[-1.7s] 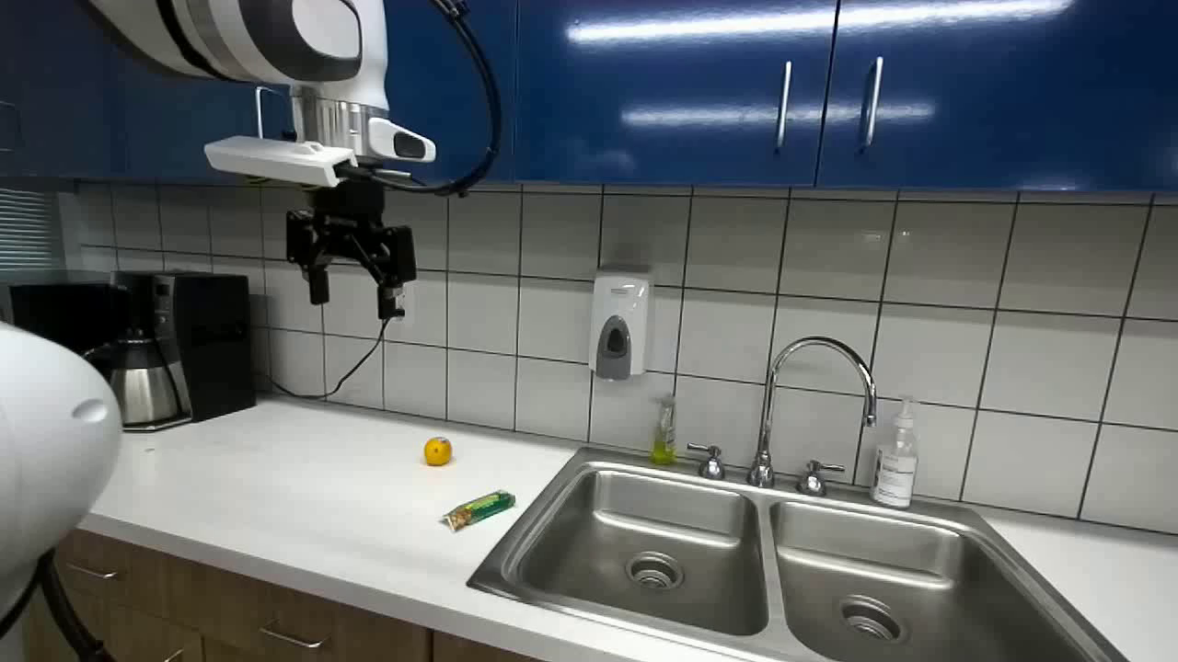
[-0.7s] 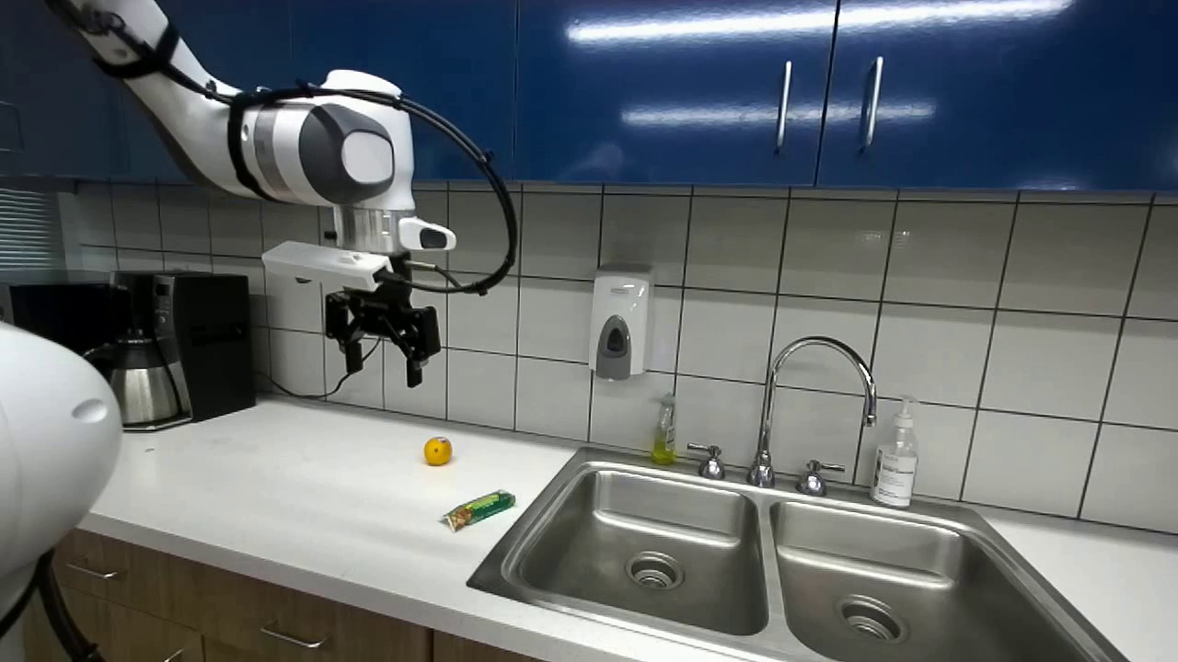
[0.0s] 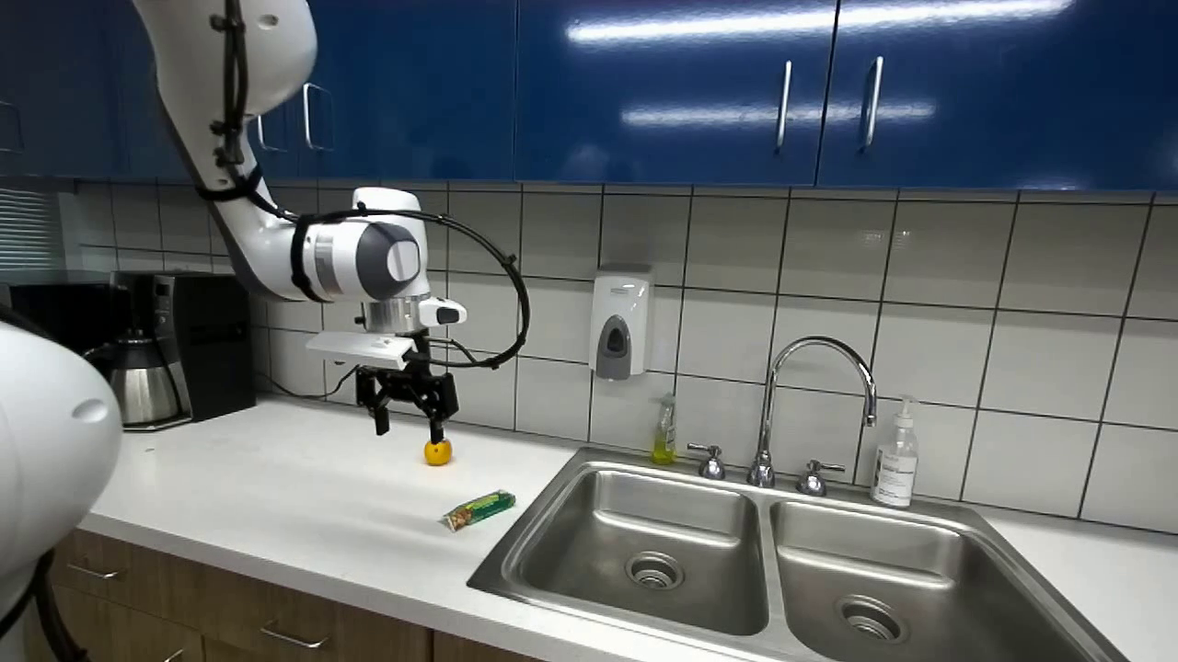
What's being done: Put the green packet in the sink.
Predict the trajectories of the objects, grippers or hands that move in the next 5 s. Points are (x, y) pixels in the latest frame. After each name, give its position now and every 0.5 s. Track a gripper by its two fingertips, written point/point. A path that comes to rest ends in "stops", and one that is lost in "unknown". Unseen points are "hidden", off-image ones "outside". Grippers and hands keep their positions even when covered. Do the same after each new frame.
green snack packet: (479, 509) (479, 509) (479, 509) (479, 509) (479, 509) (479, 509) (480, 510) (482, 511) (486, 489) (491, 457) (493, 437)
gripper: (437, 441)/(385, 434) (452, 472)/(405, 466) (472, 489)/(429, 483) (493, 492)/(452, 487) (505, 496)/(464, 491) (505, 505)/(465, 500) (504, 514)/(476, 509) (497, 513)/(480, 510) (499, 499)/(482, 496) (503, 449)/(486, 446) (502, 428)/(485, 425)

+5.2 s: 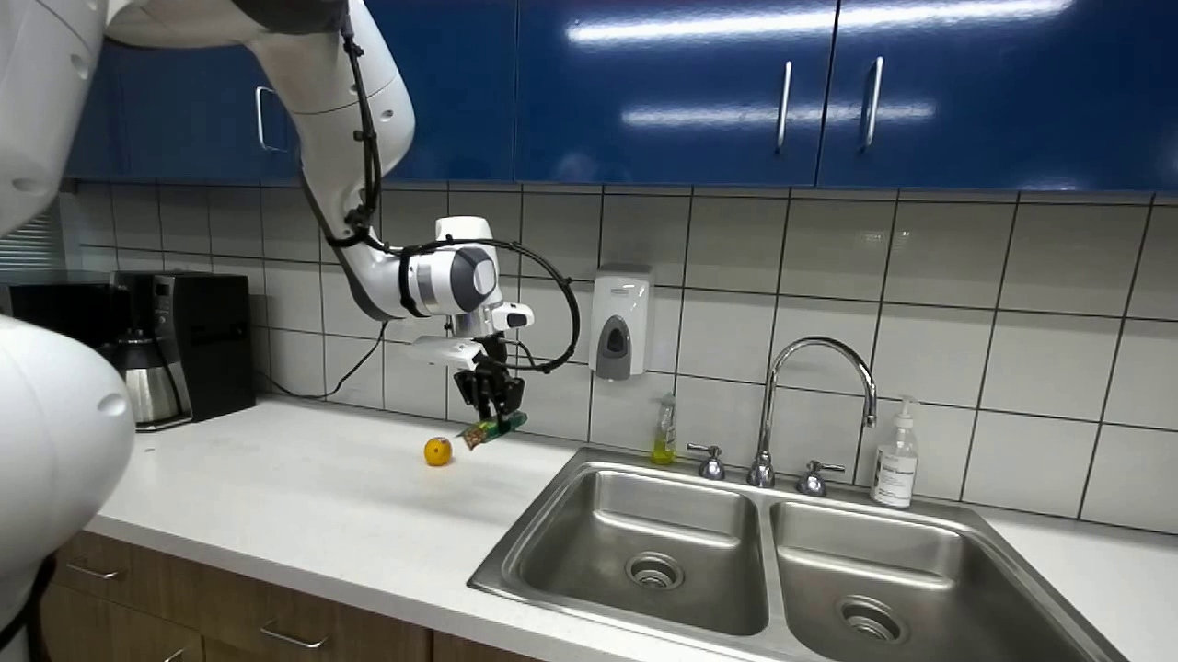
green snack packet: (493, 428) (526, 445) (557, 459) (583, 469) (587, 471) (590, 478) (608, 505) (634, 539) (644, 563) (650, 585) (652, 596)
gripper: (506, 431)/(489, 428) (535, 451)/(519, 447) (573, 462)/(557, 457) (599, 474)/(583, 468) (600, 474)/(584, 468) (600, 479)/(584, 473) (627, 505)/(611, 499) (648, 546)/(633, 537) (659, 571)/(644, 562) (662, 597)/(647, 587) (665, 602)/(650, 592)

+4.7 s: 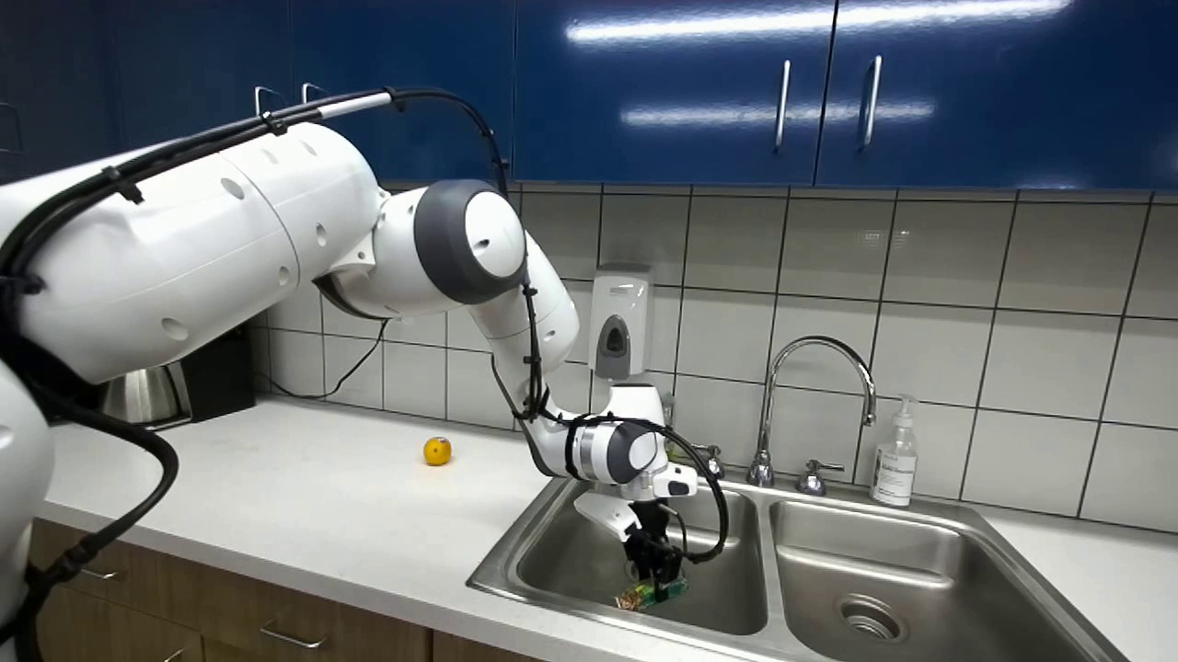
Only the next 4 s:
gripper: (663, 600)/(648, 591) (669, 603)/(651, 592) (683, 595)/(647, 574) (684, 559)/(648, 542) (673, 532)/(629, 519) (653, 527)/(604, 516) (619, 513)/(565, 504) (579, 499)/(520, 490) (555, 497)/(493, 487)

